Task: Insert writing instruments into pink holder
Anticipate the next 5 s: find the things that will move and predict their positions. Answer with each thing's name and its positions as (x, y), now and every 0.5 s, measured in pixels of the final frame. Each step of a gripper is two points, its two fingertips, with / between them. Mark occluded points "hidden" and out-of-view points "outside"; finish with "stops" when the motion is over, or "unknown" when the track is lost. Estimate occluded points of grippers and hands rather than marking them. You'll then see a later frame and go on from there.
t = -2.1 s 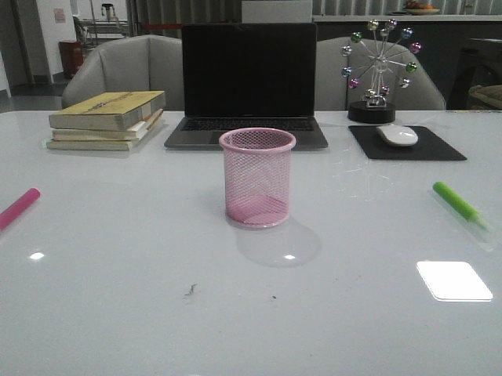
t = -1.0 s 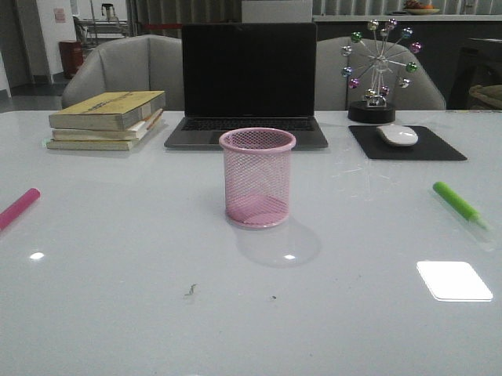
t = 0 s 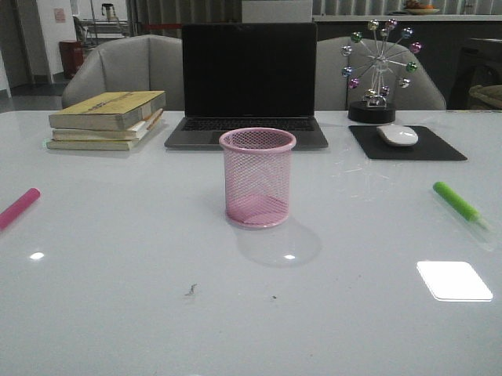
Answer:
robot's right gripper: outside outside outside outside outside outside outside outside (490, 154)/outside (464, 195)/(499, 197) (461, 221)/(495, 222)

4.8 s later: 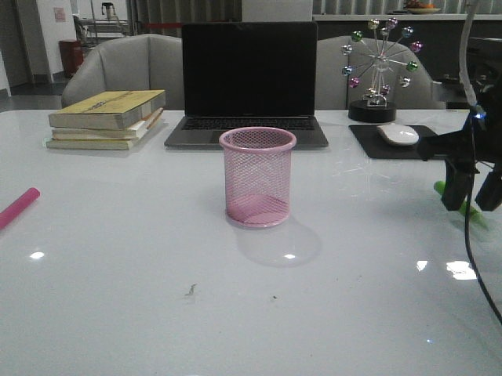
green highlighter pen: (461, 206) (461, 206) (464, 205) (375, 115) (271, 21) (254, 41) (253, 76) (252, 119) (256, 164) stops
robot's right gripper: (460, 211)/(494, 213) (469, 231)/(500, 230) (470, 234)/(494, 234) (378, 108)/(397, 106) outside (245, 38)/(267, 35) (245, 94)/(266, 90) (239, 115)/(263, 110) (264, 82)/(289, 75) outside outside

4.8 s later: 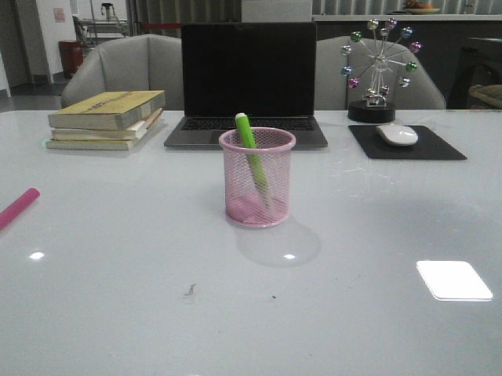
robot's left gripper: outside outside outside outside outside outside outside outside outside/(9, 142) outside/(19, 211) outside/(19, 228)

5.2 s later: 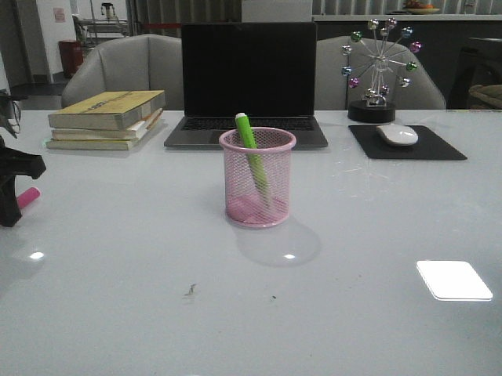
green highlighter pen: (256, 164) (256, 164) (256, 164) (256, 164) (256, 164) (256, 164) (258, 160) (259, 155) (252, 160) stops
pink highlighter pen: (10, 211) (12, 211) hidden hidden hidden (261, 53) (267, 112) (270, 166) (264, 167) stops
robot's left gripper: outside/(9, 232) outside/(11, 224) (85, 30)/(100, 29) outside outside (261, 74)/(277, 74) (261, 85)/(277, 84) (255, 98)/(280, 96) (198, 25)/(224, 21) outside outside

